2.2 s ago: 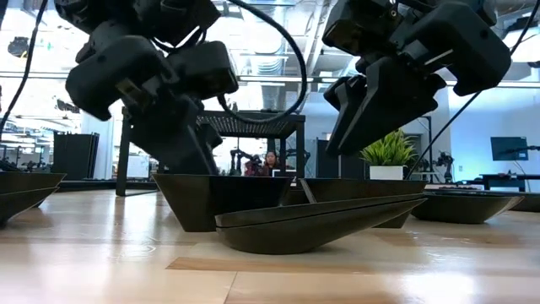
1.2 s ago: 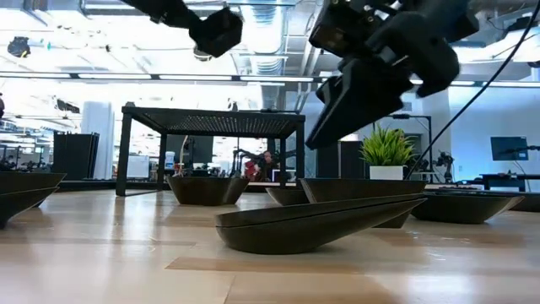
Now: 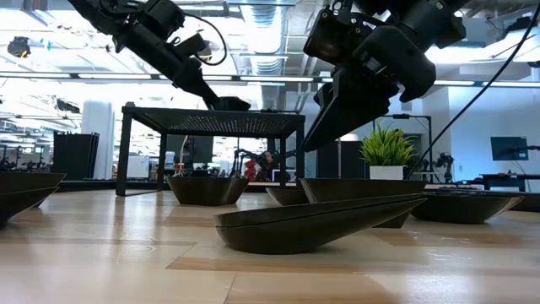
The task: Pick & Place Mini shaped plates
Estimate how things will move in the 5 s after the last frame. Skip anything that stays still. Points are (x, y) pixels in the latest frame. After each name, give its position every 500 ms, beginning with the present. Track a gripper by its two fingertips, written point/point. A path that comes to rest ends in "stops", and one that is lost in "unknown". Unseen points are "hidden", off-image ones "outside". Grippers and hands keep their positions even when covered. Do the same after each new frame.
black angular mini bowl: (208, 191) (208, 191) (208, 191) (208, 184) (210, 149) (214, 74) (219, 66) (221, 90) (223, 98) (225, 107) (227, 109)
robot's left gripper: (215, 99)/(216, 100) (225, 73)/(225, 74) (187, 85)/(175, 79) (197, 170)/(187, 173) (196, 177)/(196, 177) (196, 71)/(196, 71) (220, 70)/(220, 70) (219, 89)/(219, 90) (218, 92)/(217, 94) (227, 82)/(225, 86) (234, 60)/(232, 62)
robot's right gripper: (310, 146)/(305, 149) (307, 145)/(303, 147) (296, 133)/(292, 137) (290, 136)/(288, 139) (287, 140)/(286, 142) stops

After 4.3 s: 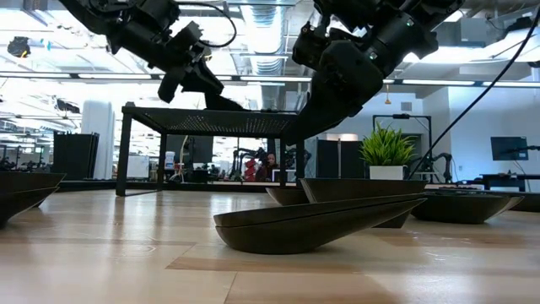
black angular mini bowl: (17, 189) (17, 189) (17, 189) (17, 189) (17, 189) (34, 178) (119, 124) (204, 70) (225, 76) (231, 97) (233, 80)
robot's left gripper: (222, 88)/(220, 92) (227, 83)/(226, 86) (197, 33)/(188, 27) outside outside outside (89, 96)/(89, 96) (198, 63)/(198, 64) (214, 106)/(214, 106) (219, 104)/(217, 105) (226, 80)/(223, 84)
robot's right gripper: (286, 141)/(286, 143) (286, 141)/(286, 143) (286, 141)/(286, 143) (285, 141)/(285, 143) (277, 138)/(277, 139) (277, 139)/(278, 140) (277, 139)/(278, 140) (280, 133)/(279, 136) (285, 127)/(283, 131) stops

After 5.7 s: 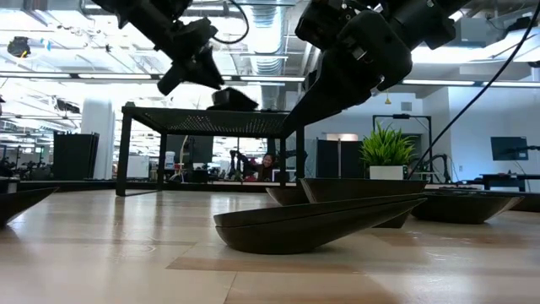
black angular mini bowl: (364, 201) (364, 201) (364, 201) (366, 201) (365, 194) (308, 156) (268, 105) (256, 71) (242, 79) (234, 103) (234, 109)
robot's left gripper: (222, 85)/(219, 89) (226, 65)/(222, 75) (202, 36)/(195, 32) (206, 17)/(199, 12) (207, 11)/(201, 6) (207, 11)/(201, 7) (207, 11)/(200, 6) outside stops
robot's right gripper: (287, 125)/(283, 128) (286, 125)/(283, 128) (334, 121)/(320, 133) (422, 201)/(392, 201) (398, 209)/(395, 209) (299, 124)/(299, 124) (252, 71)/(252, 71) (249, 51)/(249, 51) (225, 67)/(225, 68) (221, 86)/(223, 87) (222, 68)/(226, 69)

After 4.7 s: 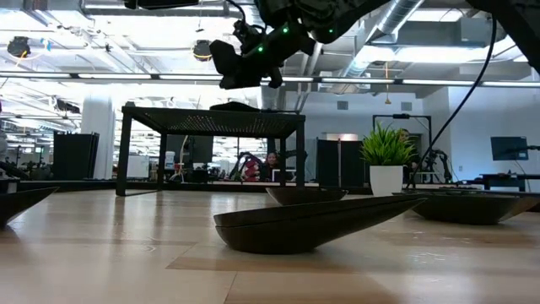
black angular mini bowl: hidden hidden hidden hidden hidden hidden hidden hidden (527, 154) (367, 95) (293, 82)
robot's right gripper: (220, 87)/(224, 87) (234, 55)/(238, 55) (300, 45)/(304, 55) (404, 16)/(403, 47) outside outside outside outside outside (368, 52)/(368, 52) (268, 45)/(268, 45)

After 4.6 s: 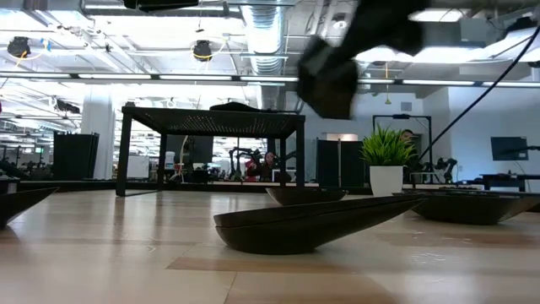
black angular mini bowl: (327, 80) (284, 83) (240, 85) (243, 90) (239, 95) (236, 104) stops
robot's left gripper: (198, 1)/outside outside outside outside outside outside outside outside outside (163, 29)/(161, 23) (162, 37)/(160, 32)
robot's right gripper: (335, 59)/(335, 59) (261, 47)/(261, 48) (240, 82)/(240, 82) (243, 88)/(243, 88) (240, 89)/(243, 90) (234, 84)/(239, 85) (233, 83)/(238, 84) (245, 16)/(248, 18) (303, 41)/(305, 44) (338, 44)/(338, 49) (355, 93)/(352, 101)

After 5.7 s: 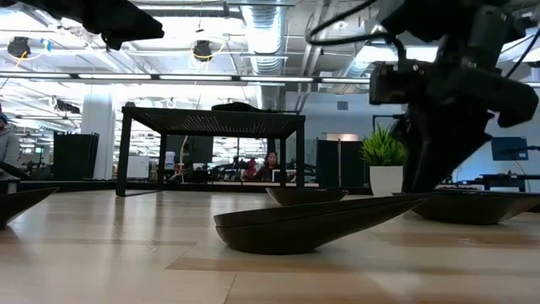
black elongated mini plate: (470, 208) (448, 193) (407, 191) (308, 88) (266, 83) (247, 98) (243, 92) (237, 84) (231, 67) (224, 50) (220, 40)
robot's left gripper: (163, 34)/(161, 28) (168, 26)/(166, 19) (168, 26)/(166, 20) (168, 26)/(167, 20) (174, 19)/(169, 11) (222, 76)/(224, 74) (221, 80)/(225, 79) (222, 83)/(222, 83) (223, 82)/(223, 82) (222, 82)/(222, 82) (174, 44)/(174, 44)
robot's right gripper: (419, 196)/(409, 196) (423, 209)/(419, 210) (398, 178)/(398, 178) (313, 82)/(313, 82) (285, 83)/(285, 83) (264, 93)/(264, 93) (261, 88)/(261, 89) (256, 78)/(256, 79) (248, 71)/(254, 75) (244, 42)/(250, 46) (263, 21)/(268, 25)

